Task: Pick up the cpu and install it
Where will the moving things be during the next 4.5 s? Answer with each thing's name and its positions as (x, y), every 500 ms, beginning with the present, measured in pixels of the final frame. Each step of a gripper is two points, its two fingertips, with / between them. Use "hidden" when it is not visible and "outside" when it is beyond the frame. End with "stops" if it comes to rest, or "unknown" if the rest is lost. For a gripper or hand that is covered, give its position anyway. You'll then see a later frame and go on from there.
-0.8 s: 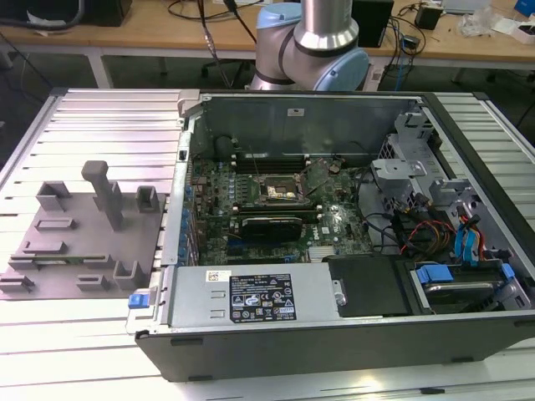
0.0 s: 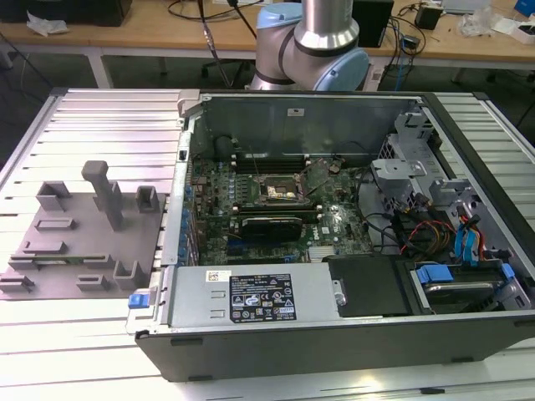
square silver CPU: hidden hidden hidden (10, 114) (23, 114) (39, 114) (55, 114) (80, 114) (107, 114) (135, 114)
gripper: outside outside (12, 120)/outside (33, 120)/outside (51, 120)/(10, 120) (66, 120)/(26, 120) (81, 120)/(42, 120) (100, 120)/(60, 120) (129, 120)/(90, 120) (163, 120)/(125, 120)

